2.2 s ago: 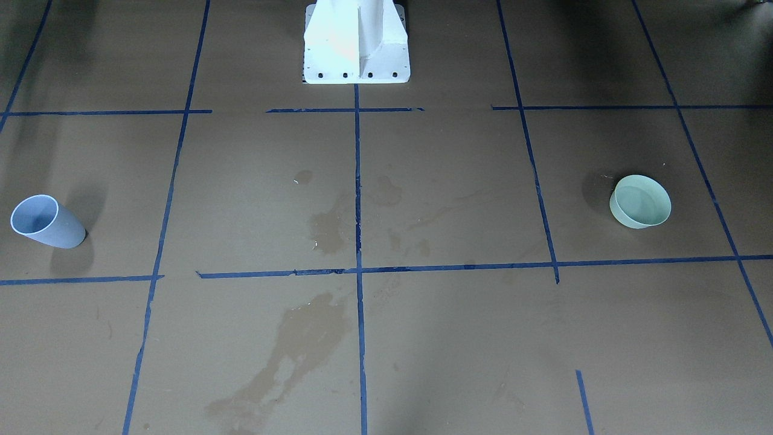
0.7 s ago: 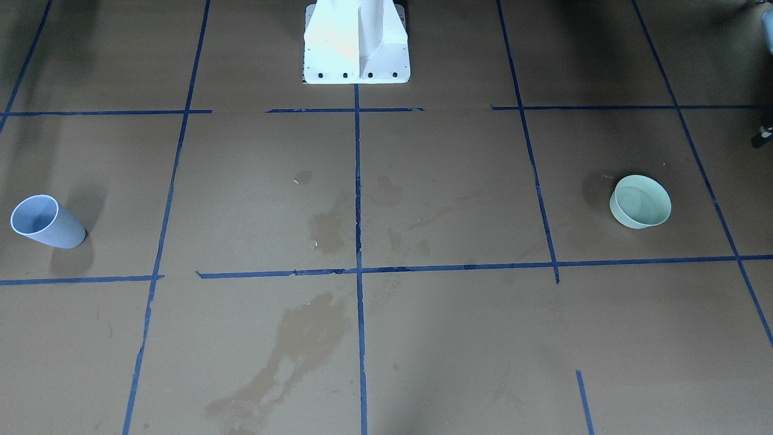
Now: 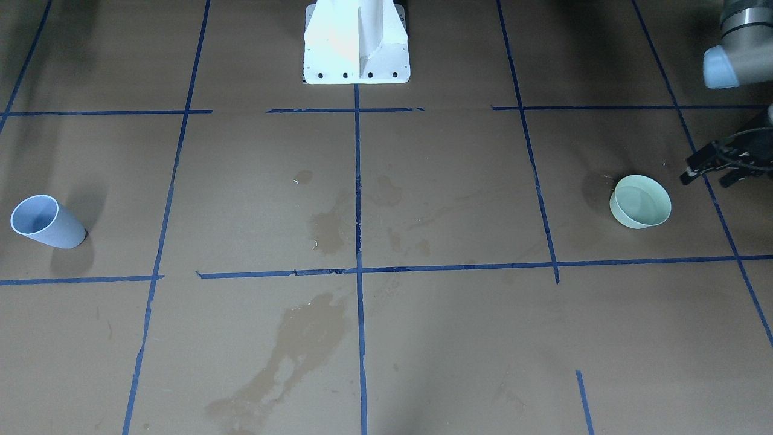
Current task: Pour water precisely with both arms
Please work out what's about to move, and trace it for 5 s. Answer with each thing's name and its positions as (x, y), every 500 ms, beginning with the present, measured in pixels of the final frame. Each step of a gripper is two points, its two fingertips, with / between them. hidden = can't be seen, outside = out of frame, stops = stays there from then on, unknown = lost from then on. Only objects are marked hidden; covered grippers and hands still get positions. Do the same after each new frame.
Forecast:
pale green bowl: (640, 202) (637, 201) (634, 199) (630, 198) (572, 204) (512, 210) (451, 214) (388, 213) (365, 213) stops
robot's left gripper: (721, 185)/(684, 182) (686, 198)/(650, 198) (668, 199)/(641, 198) (647, 200)/(645, 200) (620, 202)/(619, 202) (558, 217)/(557, 217) (461, 216)/(460, 215) (399, 214)/(398, 214) (389, 214)/(387, 214) (398, 214)/(376, 213) (447, 210)/(405, 211)

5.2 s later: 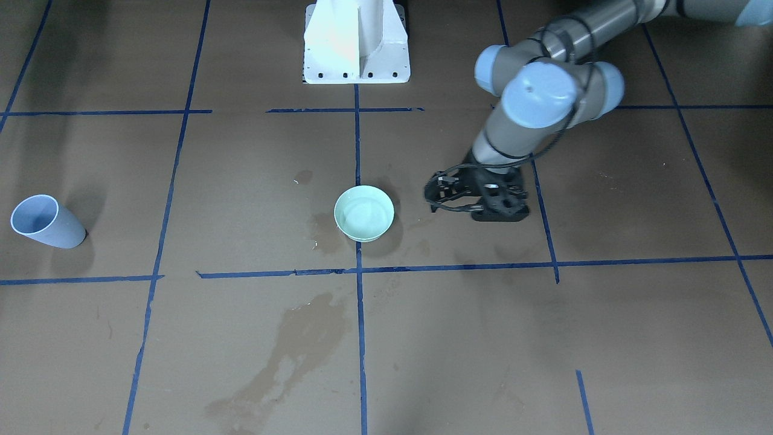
robot's left gripper: (474, 209)/(432, 208) (510, 210)/(468, 207) stops
robot's right gripper: outside outside (19, 156)/outside (43, 166)/outside (60, 179)/(10, 189) (73, 190)/(23, 197) (86, 210)/(37, 217) (86, 217)/(37, 223) (84, 221)/(35, 227) (73, 227)/(22, 232) (84, 240)/(34, 245)

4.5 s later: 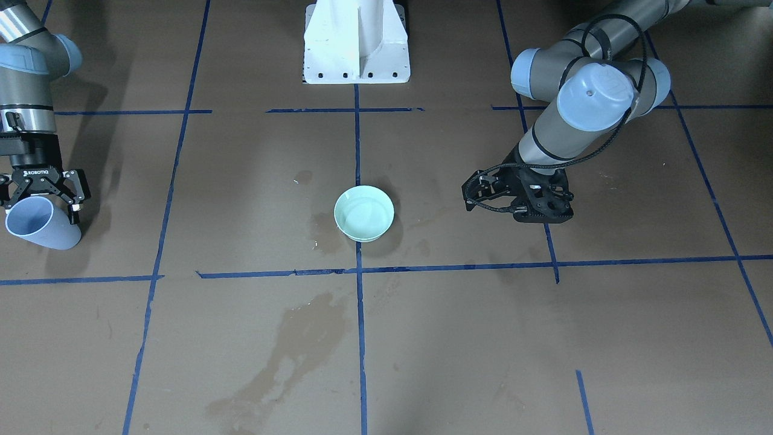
light blue cup: (44, 224) (43, 227) (40, 229) (33, 229) (46, 221) (90, 215) (177, 217) (258, 210) (293, 203) (302, 196) (302, 195)
robot's right gripper: (73, 227)/(22, 232) (85, 240)/(34, 245) (80, 243)/(29, 248) (67, 247)/(24, 251) (70, 242)/(21, 250) (118, 236)/(65, 247) (209, 241)/(160, 252) (291, 227)/(251, 234) (313, 219)/(278, 224) (317, 213)/(290, 214) (313, 213)/(293, 212)

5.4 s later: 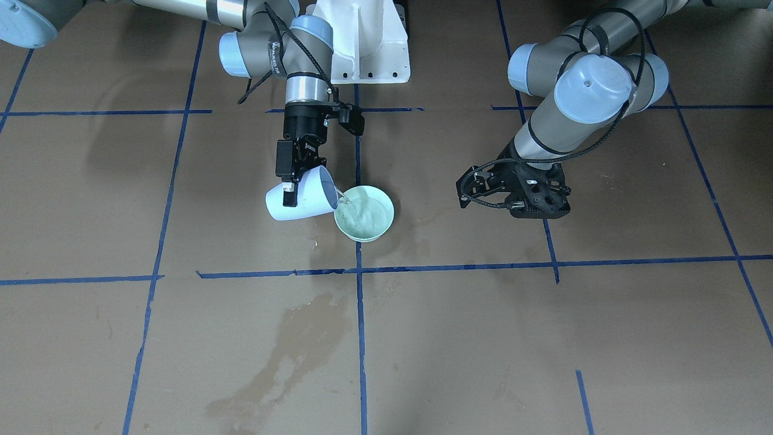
light blue cup: (302, 195) (302, 194) (302, 194) (302, 193) (302, 193) (304, 192) (311, 187) (318, 183) (317, 179) (312, 174) (229, 187)
robot's right gripper: (313, 212)/(296, 211) (313, 212)/(297, 211) (312, 212)/(297, 210) (312, 212)/(297, 210) (312, 212)/(297, 209) (313, 211)/(298, 209) (320, 209)/(302, 207) (328, 206)/(304, 204) (343, 196)/(307, 199) (342, 194)/(300, 199) (266, 213)/(221, 218)

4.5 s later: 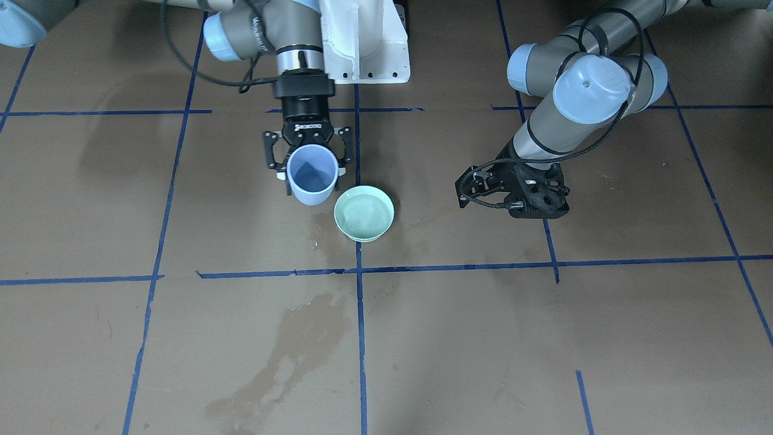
light blue cup: (312, 174) (226, 187) (140, 200) (78, 212) (64, 219) (54, 225) stops
robot's right gripper: (341, 194)/(298, 199) (262, 214)/(218, 219) (157, 221)/(111, 227) (106, 233)/(63, 240) (90, 241)/(47, 247) (85, 243)/(42, 248) (85, 243)/(42, 248) (81, 243)/(39, 248) (86, 240)/(38, 247) (83, 237)/(32, 244) (75, 228)/(25, 237)

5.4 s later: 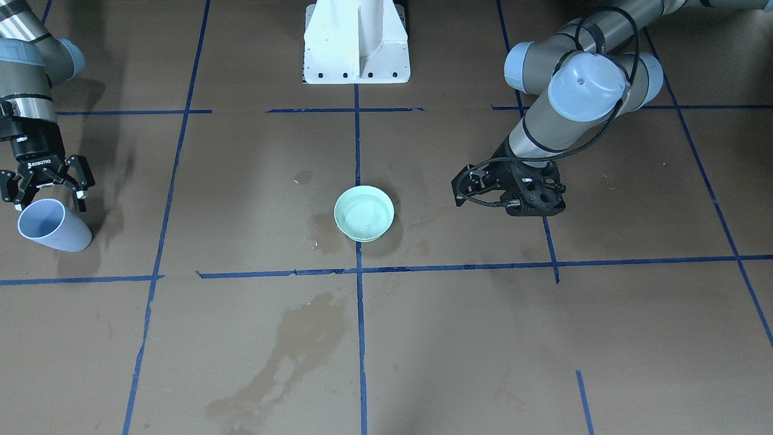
robot's left gripper: (499, 203)/(458, 202) (498, 201)/(456, 201) (495, 201)/(453, 201) (477, 197)/(435, 199) (454, 194)/(413, 197) (443, 194)/(402, 198) (436, 194)/(396, 199) (417, 195)/(378, 202) (404, 203)/(373, 209) (388, 207)/(384, 207) (387, 208)/(386, 208)
robot's right gripper: (79, 218)/(31, 228) (61, 186)/(18, 201) (32, 172)/outside outside outside outside outside outside stops

